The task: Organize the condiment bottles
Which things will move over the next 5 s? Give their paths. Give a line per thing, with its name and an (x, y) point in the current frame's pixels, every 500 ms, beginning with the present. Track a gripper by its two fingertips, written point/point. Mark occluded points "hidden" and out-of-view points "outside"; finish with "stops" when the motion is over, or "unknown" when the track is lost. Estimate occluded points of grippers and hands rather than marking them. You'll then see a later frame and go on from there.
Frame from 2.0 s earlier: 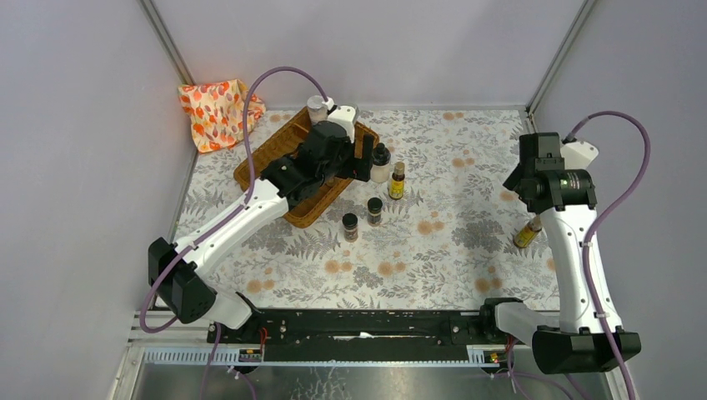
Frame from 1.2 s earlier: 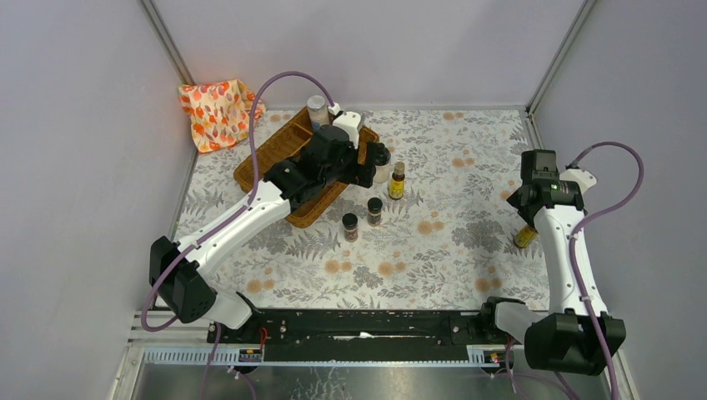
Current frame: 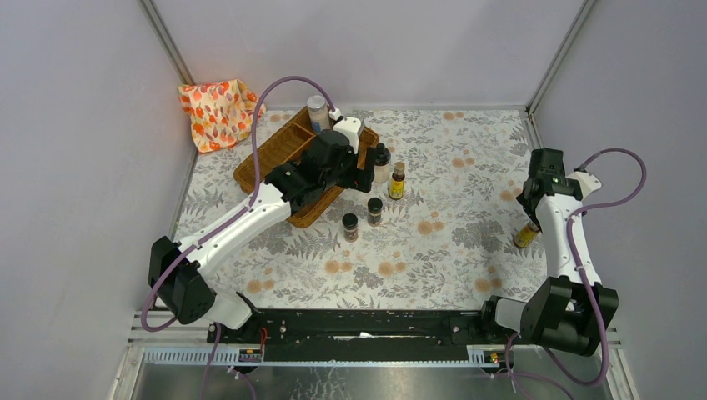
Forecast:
yellow-labelled oil bottle: (528, 232) (528, 232) (528, 232) (520, 221) (509, 207) (485, 181) (455, 151) (426, 125) (398, 121) (378, 129) (371, 142)
robot's left gripper: (343, 166)/(375, 176) (343, 166)/(375, 176) (343, 166)/(375, 176) (342, 166)/(374, 175) (340, 163)/(372, 173) (334, 161)/(368, 169) (319, 149)/(355, 155) (303, 139)/(341, 141) (296, 141)/(334, 143) (298, 144)/(335, 145) (300, 149)/(337, 151)
robot's right gripper: (533, 209)/(550, 232) (536, 213)/(548, 230) (540, 216)/(546, 224) (534, 212)/(540, 220) (521, 192)/(528, 200) (493, 162)/(501, 168) (459, 132)/(468, 137) (431, 96)/(441, 99) (396, 104)/(405, 106) (379, 113)/(389, 113) (374, 116)/(385, 114)

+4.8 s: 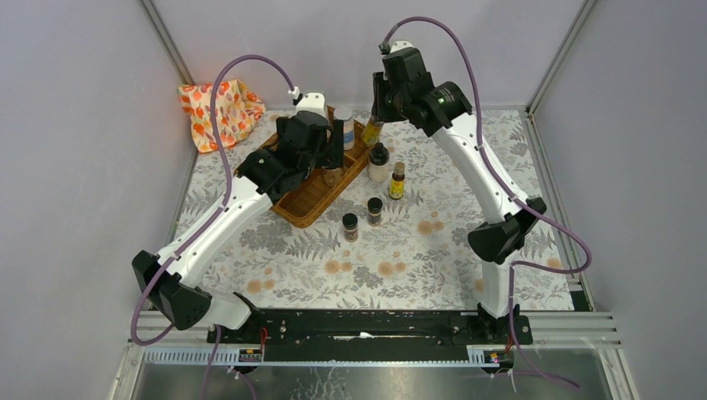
yellow-labelled oil bottle: (372, 130) (370, 157) (367, 177) (359, 180) (353, 187) stops
robot's left gripper: (300, 146)/(337, 148) (300, 152)/(336, 153) (297, 161)/(333, 162) (297, 166)/(332, 167) (299, 169)/(334, 172) (300, 171)/(335, 176) (301, 171)/(336, 176) (302, 169)/(336, 175) (305, 164)/(339, 170) (313, 165)/(346, 173) (336, 173)/(367, 183)
robot's right gripper: (375, 110)/(385, 109) (364, 143)/(375, 140) (363, 163)/(372, 159) (352, 163)/(361, 159) (348, 174)/(356, 170) (347, 178)/(355, 174) (346, 179)/(354, 175) (336, 180)/(361, 168) (332, 165)/(359, 153) (358, 135)/(387, 129) (430, 105)/(462, 112)

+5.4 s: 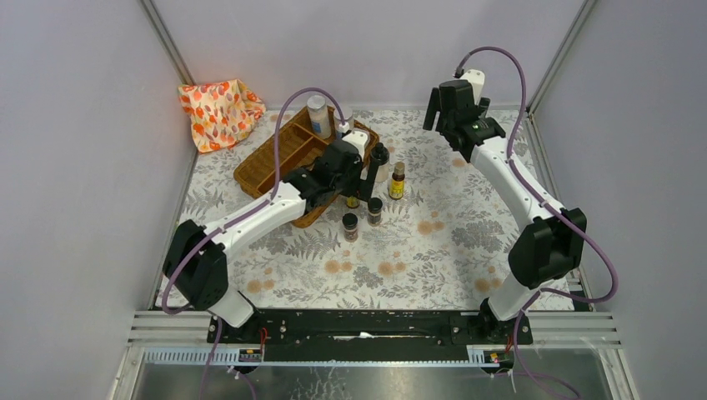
yellow-labelled oil bottle: (351, 190) (351, 190) (351, 190) (351, 190) (351, 190) (349, 191) (348, 186) (340, 177) (323, 167) (293, 143) (299, 143)
robot's left gripper: (343, 177)/(373, 187) (344, 174)/(373, 183) (346, 171)/(373, 179) (347, 173)/(372, 179) (348, 176)/(361, 179) (346, 178)/(356, 180) (345, 173)/(354, 175) (338, 161)/(349, 163) (314, 144)/(325, 144) (280, 123)/(291, 122) (288, 125)/(298, 124)
robot's right gripper: (435, 118)/(466, 125) (443, 114)/(474, 122) (445, 121)/(476, 129) (448, 119)/(479, 127) stops

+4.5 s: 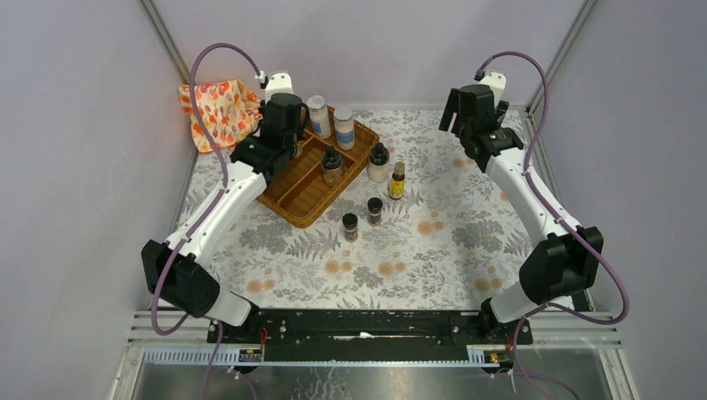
yellow-labelled oil bottle: (293, 143) (298, 143) (303, 143) (307, 145) stops
robot's left gripper: (280, 124)/(292, 122) (288, 125)/(298, 123) (294, 127)/(303, 125) (298, 132)/(307, 130) (299, 134)/(308, 133) (296, 135)/(312, 132) (296, 135)/(314, 132) (298, 130)/(317, 127) (291, 112)/(313, 109) (325, 125)/(349, 129) (349, 177)/(369, 190)

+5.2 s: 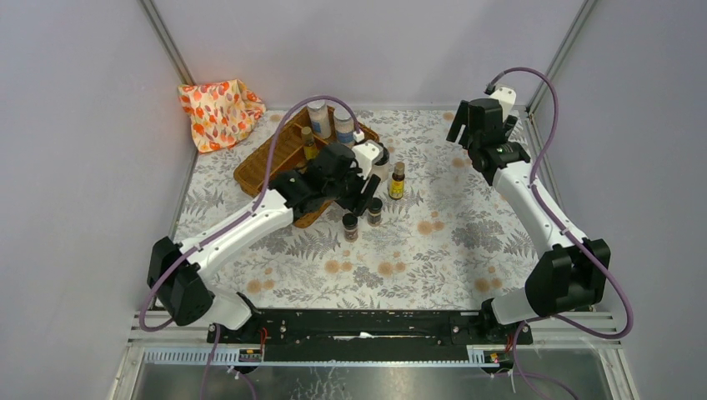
black-capped spice jar: (374, 211) (374, 211) (374, 211) (374, 211) (374, 211) (375, 211) (376, 210) (377, 194) hidden hidden (300, 116)
robot's left gripper: (356, 190)/(374, 205) (364, 207)/(380, 222) (366, 204)/(382, 219) (370, 203)/(386, 217) (371, 199)/(387, 212) (372, 201)/(383, 210) (375, 199)/(385, 208) (374, 190)/(385, 198) (363, 154)/(377, 160) (310, 106)/(326, 107) (284, 103)/(299, 101)
robot's right gripper: (459, 129)/(489, 139) (460, 131)/(490, 141) (463, 131)/(493, 141) (464, 131)/(494, 141) (464, 132)/(494, 142) (464, 132)/(494, 142) (465, 131)/(495, 142) (466, 129)/(496, 140) (469, 125)/(499, 137) (470, 124)/(500, 135) (470, 118)/(500, 130)

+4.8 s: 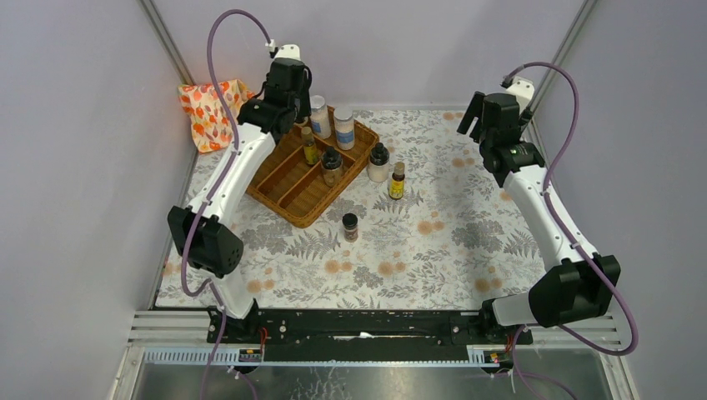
black-capped spice jar: (300, 116) hidden (279, 133) (283, 135) (286, 139) (287, 140) (288, 140) (289, 140) (289, 140) hidden (289, 140)
robot's left gripper: (286, 103)/(302, 102) (273, 105)/(288, 103) (268, 119)/(282, 117) (272, 127)/(285, 124) (275, 131)/(287, 129) (276, 136)/(289, 134) (278, 132)/(291, 130) (274, 134)/(294, 129) (272, 134)/(293, 129) (273, 110)/(297, 103) (316, 129)/(348, 125)
robot's right gripper: (471, 119)/(501, 131) (465, 118)/(494, 130) (461, 120)/(490, 132) (461, 120)/(489, 131) (461, 117)/(490, 129) (458, 119)/(487, 130) (457, 119)/(486, 129) (457, 119)/(486, 129) (457, 119)/(486, 129) (458, 123)/(487, 133) (471, 120)/(502, 131)

